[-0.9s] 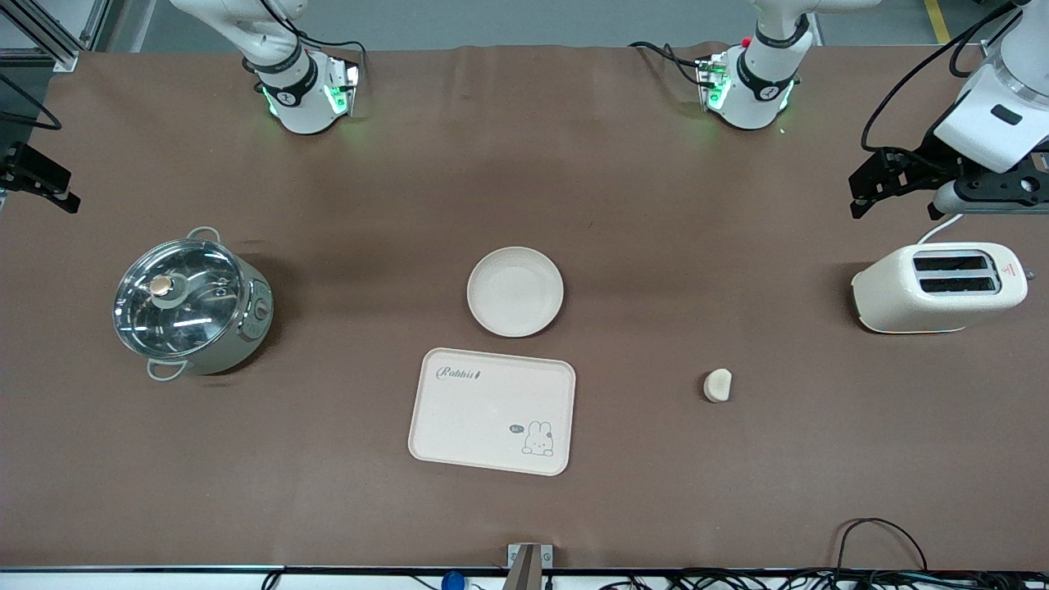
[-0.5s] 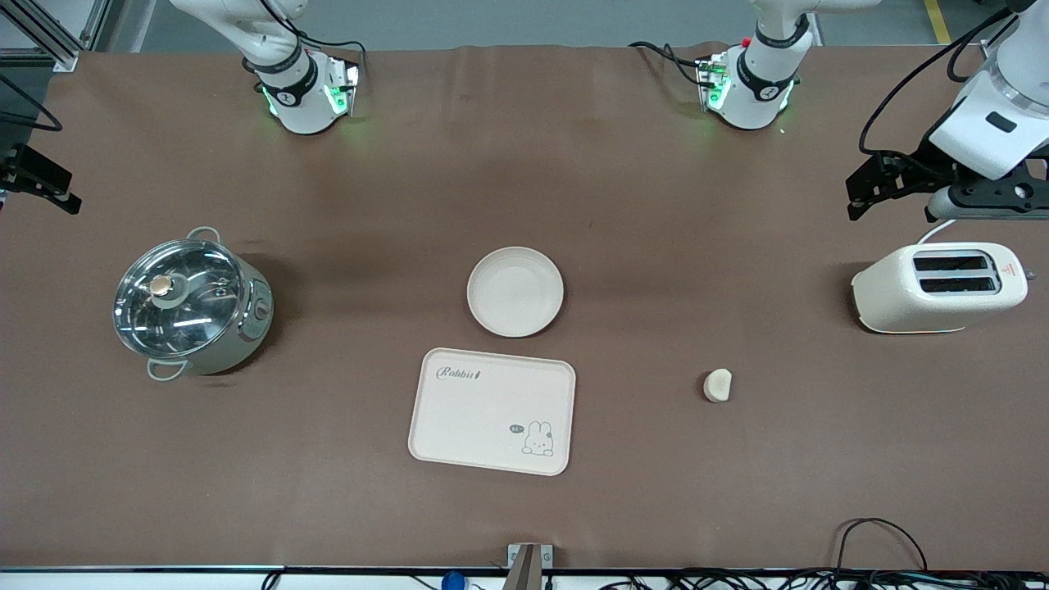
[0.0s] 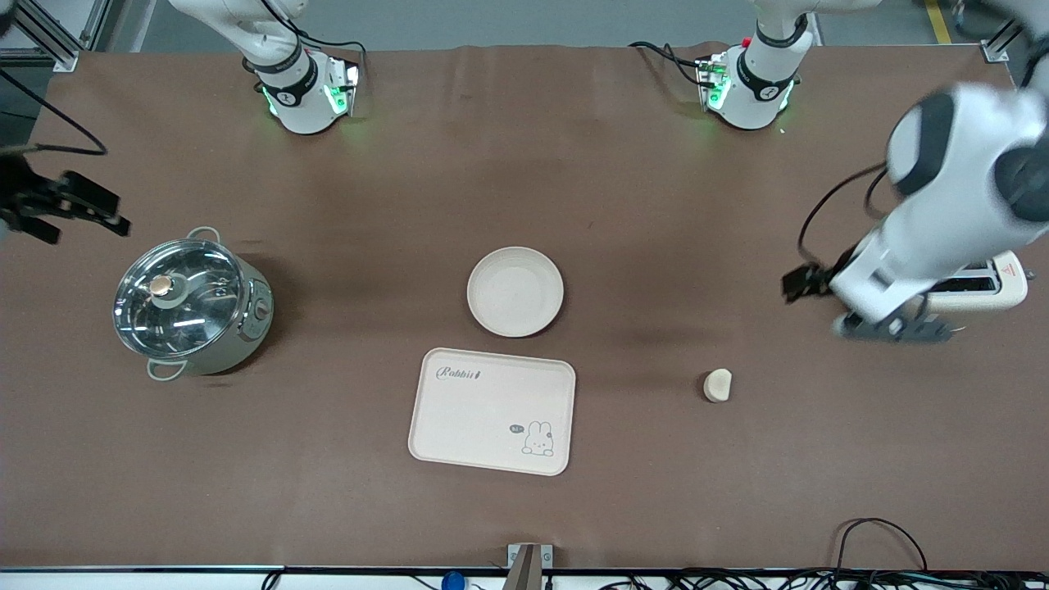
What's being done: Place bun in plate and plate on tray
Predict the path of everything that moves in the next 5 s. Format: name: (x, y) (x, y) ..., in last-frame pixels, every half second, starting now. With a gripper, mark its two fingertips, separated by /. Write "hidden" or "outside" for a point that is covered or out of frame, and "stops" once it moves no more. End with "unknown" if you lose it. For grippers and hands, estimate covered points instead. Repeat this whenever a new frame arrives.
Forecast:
small pale bun: (716, 385) (716, 385) (716, 385) (716, 385) (682, 380) (629, 355) hidden hidden hidden hidden (526, 333)
robot's left gripper: (789, 298)/(848, 301) (719, 369)/(764, 377) (690, 377)/(731, 388) (705, 381)/(722, 387) (682, 378)/(686, 379) (626, 352)/(630, 352) (560, 311)/(563, 310) (512, 302)/(537, 297) (509, 308)/(549, 300) (508, 306)/(548, 298) (566, 324)/(612, 318)
robot's right gripper: (61, 237)/(125, 231) (229, 294)/(281, 299) (369, 301)/(410, 308) (446, 289)/(484, 293) (471, 287)/(488, 288) (477, 290)/(478, 290) (475, 292)/(477, 292) (475, 292)/(477, 292) (476, 293)/(477, 294) stops

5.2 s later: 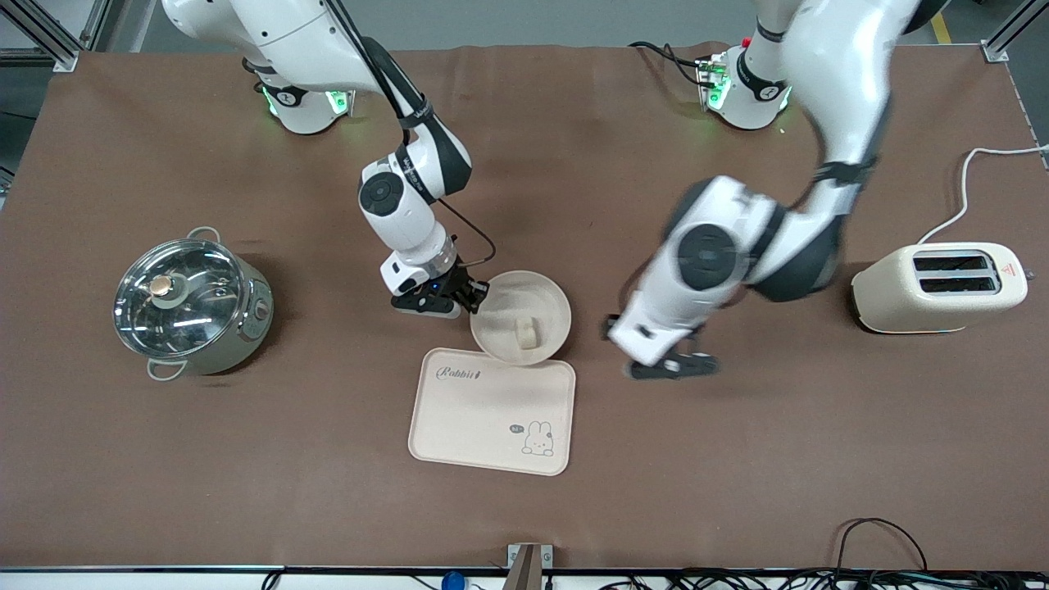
round cream plate: (521, 316) (498, 388) (482, 430) (486, 421) (491, 411) (489, 406) stops
small pale bun: (526, 333) (502, 404) (485, 445) (491, 436) (497, 426) (496, 420) stops
robot's left gripper: (615, 338)/(666, 334) (734, 347)/(792, 343) (776, 305)/(841, 301) (859, 248)/(925, 247) (843, 233)/(910, 236) (849, 235)/(918, 238) (850, 235)/(920, 239) (845, 233)/(915, 238) (846, 233)/(917, 238) stops
robot's right gripper: (473, 310)/(475, 310) (450, 376)/(451, 376) (433, 421)/(434, 421) (441, 414)/(442, 415) (443, 406)/(445, 406) (441, 397)/(444, 397) (423, 402)/(440, 404) (343, 398)/(384, 408) (178, 325)/(226, 338) (30, 253)/(94, 260) outside/(62, 217)

